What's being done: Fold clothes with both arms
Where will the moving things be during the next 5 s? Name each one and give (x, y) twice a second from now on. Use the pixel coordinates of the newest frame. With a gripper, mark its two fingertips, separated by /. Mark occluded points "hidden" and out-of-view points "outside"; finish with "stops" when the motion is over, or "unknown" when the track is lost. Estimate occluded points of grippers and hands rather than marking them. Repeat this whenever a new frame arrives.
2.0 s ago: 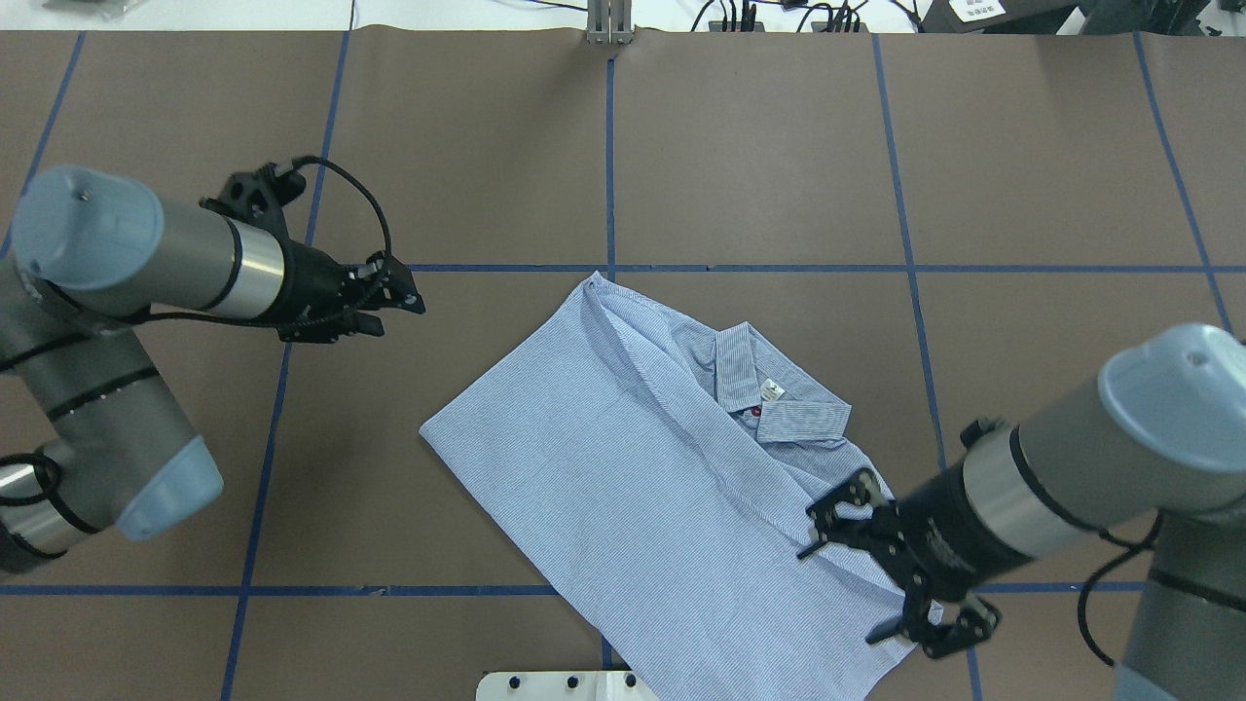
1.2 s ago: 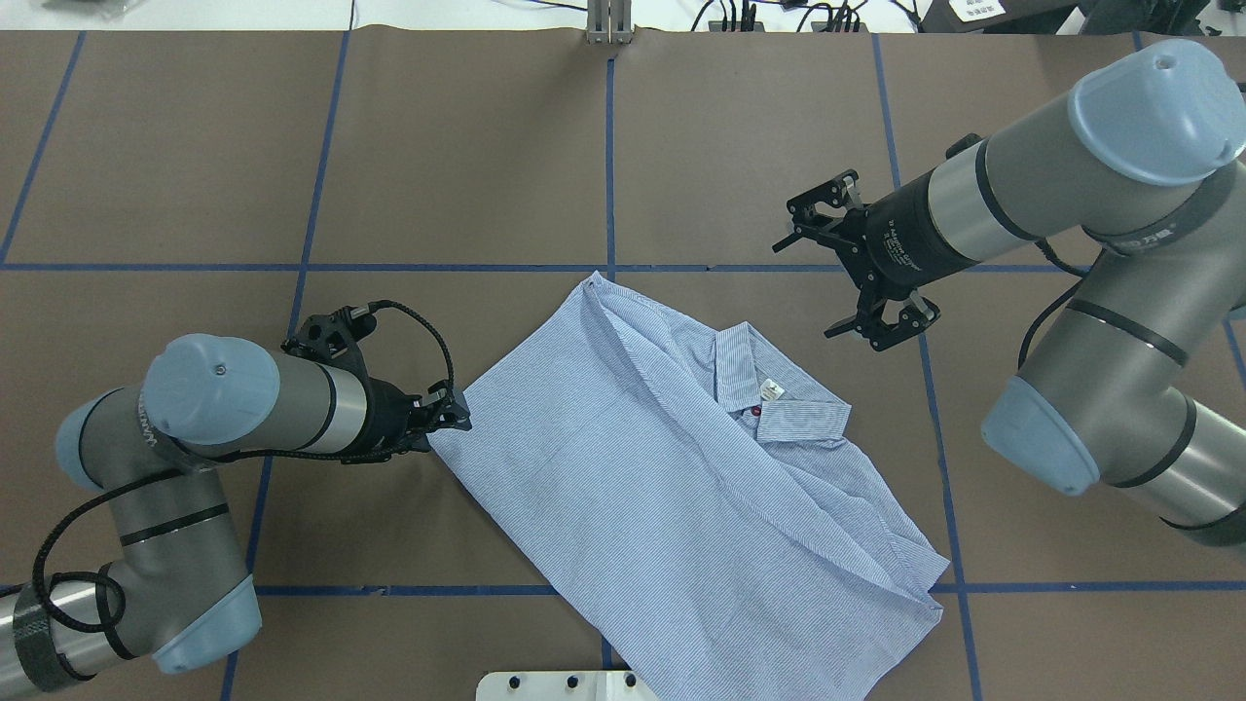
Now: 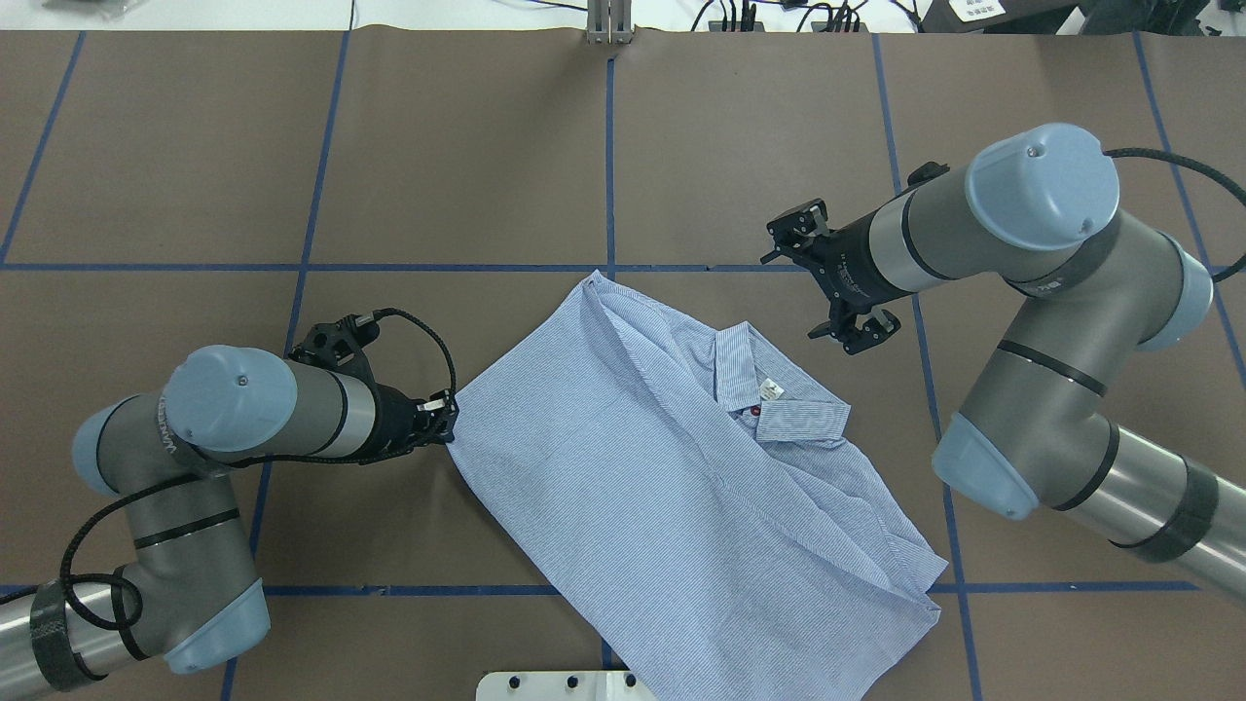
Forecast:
light blue striped shirt: (676, 495) (640, 456) (599, 399) (592, 380) stops
robot's left gripper: (449, 433)/(450, 432) (427, 339)/(427, 338) (452, 208)/(453, 208) (488, 169)/(488, 168) (425, 138)/(459, 129) (381, 141)/(421, 132) stops
robot's right gripper: (768, 262)/(811, 330) (735, 285)/(779, 348) (696, 292)/(742, 349) (650, 303)/(705, 347) (639, 363)/(706, 382) (627, 393)/(699, 389) (620, 442)/(692, 427) (637, 491)/(707, 467) (665, 493)/(734, 465) (723, 478)/(792, 448) (770, 471)/(842, 442)

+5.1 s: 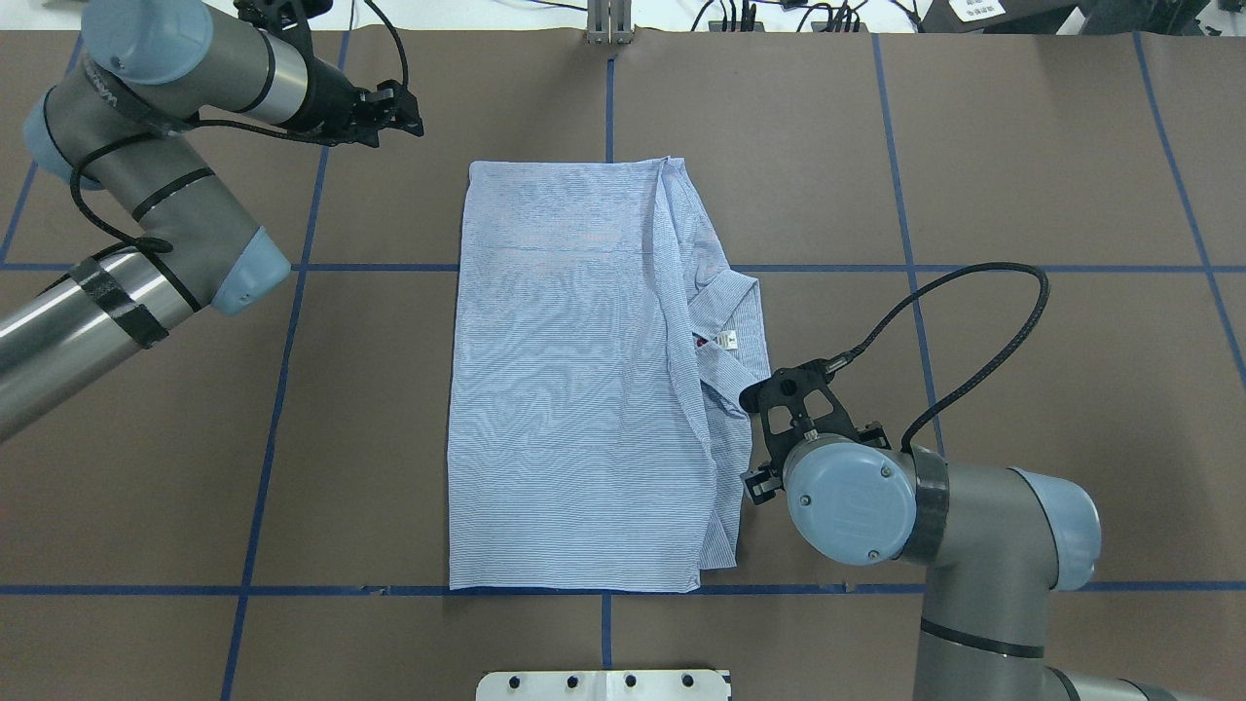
robot's left gripper: (381, 140)/(422, 129) (366, 150)/(407, 141) stops
robot's right gripper: (768, 467)/(840, 439) (699, 424)/(771, 399) (684, 419)/(752, 395) (713, 402)/(780, 374) (759, 388)/(828, 358) (733, 393)/(809, 381) (686, 448)/(755, 483) (670, 487)/(712, 542) (686, 509)/(720, 563) (685, 522)/(716, 577) (686, 518)/(716, 573)

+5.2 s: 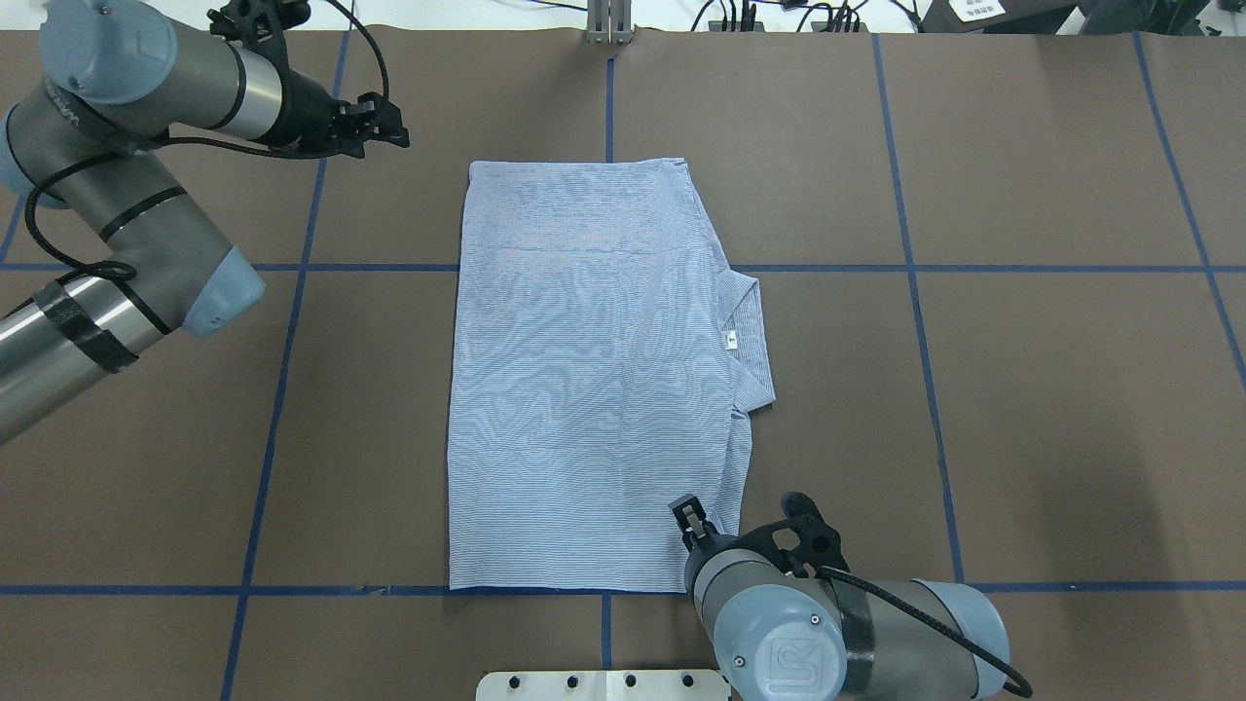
robot's left gripper: (366, 150)/(408, 140) (368, 150)/(409, 140) (368, 148)/(409, 138) (366, 148)/(408, 137) (369, 192)/(408, 172) (410, 337)/(444, 307) (426, 499)/(458, 466) (445, 573)/(474, 543) (460, 579)/(469, 569) stops
robot's right gripper: (687, 519)/(716, 573) (690, 524)/(717, 573) (693, 537)/(707, 561) (696, 550)/(698, 551) (696, 547)/(696, 549) (699, 545)/(700, 547) (699, 543)/(700, 545) (697, 543)/(698, 545) (697, 542)/(698, 544) (699, 540)/(700, 542) (732, 523)/(733, 525)

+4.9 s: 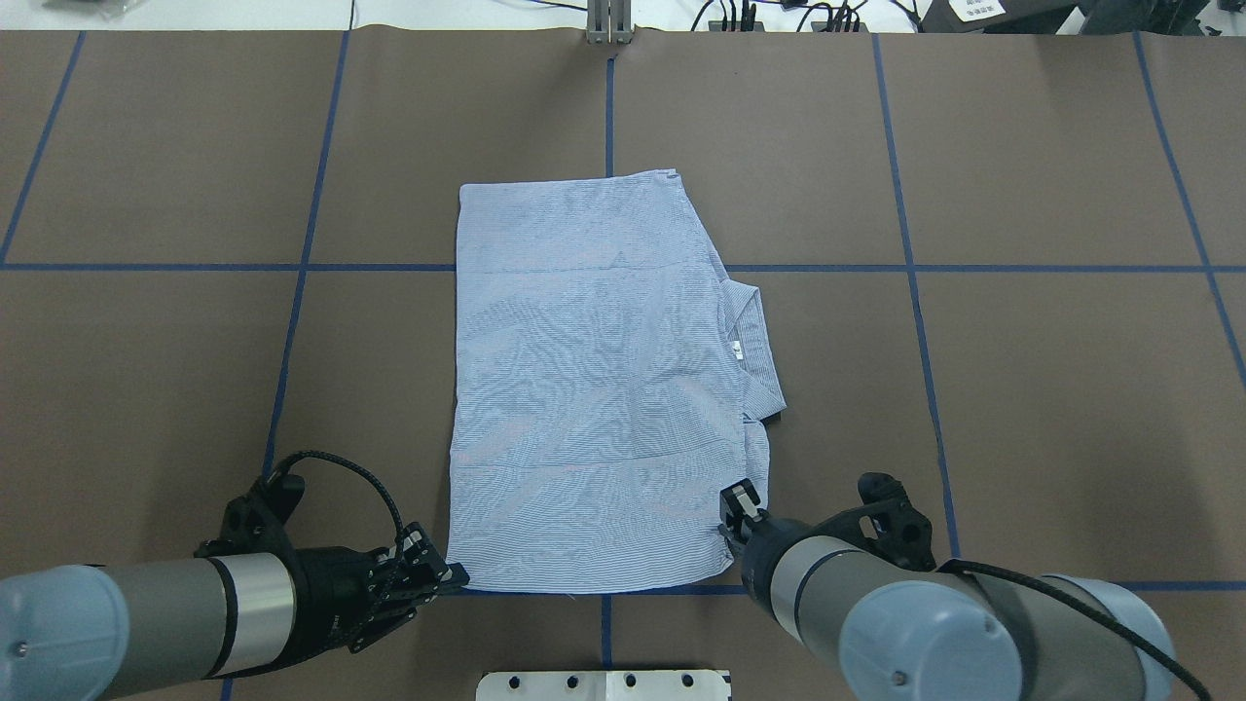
light blue striped shirt: (598, 389) (596, 414) (592, 404) (589, 372) (591, 355) (586, 341) (582, 327) (578, 313) stops
robot's left gripper: (463, 574)/(464, 573) (449, 580)/(450, 579) (440, 560)/(441, 559) (435, 421)/(435, 420) (457, 322)/(458, 321) (450, 261)/(450, 261) (448, 233)/(449, 232) (415, 211)/(425, 203) (361, 191)/(404, 166) (247, 163)/(295, 160) (71, 136)/(121, 153)
robot's right gripper: (726, 529)/(727, 531) (743, 521)/(744, 524) (738, 501)/(739, 504) (723, 366)/(724, 368) (701, 290)/(701, 292) (668, 226)/(668, 228) (647, 206)/(648, 208) (653, 162)/(672, 200) (692, 115)/(731, 174) (819, 114)/(875, 157) (1007, 154)/(1081, 169)

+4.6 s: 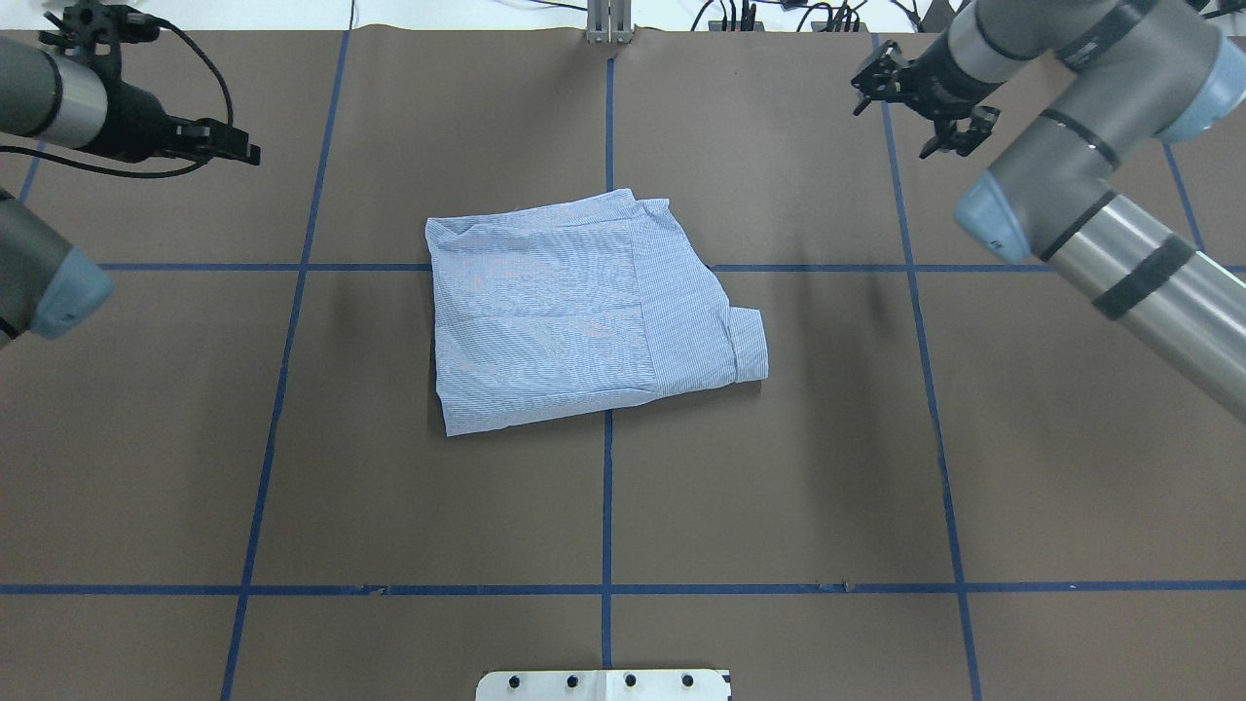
robot's left gripper: (208, 155)/(256, 157) (30, 131)/(85, 154) outside outside outside outside outside outside outside outside outside
robot's right gripper: (863, 115)/(923, 154) (1052, 166)/(1127, 175) (1211, 209)/outside outside outside outside outside outside outside stops

